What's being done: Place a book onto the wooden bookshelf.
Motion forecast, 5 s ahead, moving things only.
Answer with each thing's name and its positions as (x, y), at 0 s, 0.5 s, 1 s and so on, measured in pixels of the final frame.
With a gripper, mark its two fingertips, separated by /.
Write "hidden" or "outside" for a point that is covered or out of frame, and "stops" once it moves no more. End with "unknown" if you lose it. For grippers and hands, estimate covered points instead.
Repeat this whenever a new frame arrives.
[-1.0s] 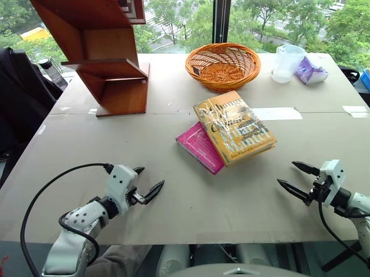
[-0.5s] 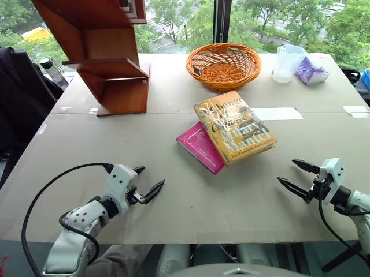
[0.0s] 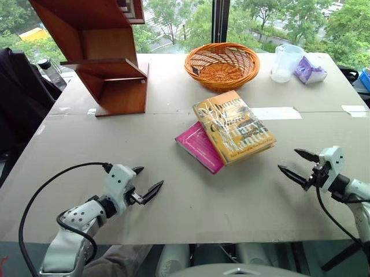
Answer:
yellow hardcover book: (234, 127) (234, 127) (221, 132) (210, 142) (204, 148) (205, 146) (178, 81) (156, 30) (114, 36) (97, 42) (102, 43)
left gripper: (144, 167)/(164, 180) (149, 141)/(164, 163) (146, 147)/(161, 168) (149, 151)/(164, 170) (162, 163)/(176, 170) (186, 158)/(195, 152) (173, 112)/(181, 104) (140, 52)/(147, 48) (94, 35)/(97, 45) (89, 36)/(94, 50) (94, 37)/(113, 62)
right gripper: (277, 165)/(294, 149) (264, 103)/(273, 98) (236, 110)/(240, 107) (233, 117)/(238, 110) (241, 126)/(245, 117) (245, 164)/(252, 135) (257, 132)/(267, 104) (266, 73)/(274, 52) (264, 62)/(272, 46) (263, 70)/(274, 52) (264, 88)/(275, 69)

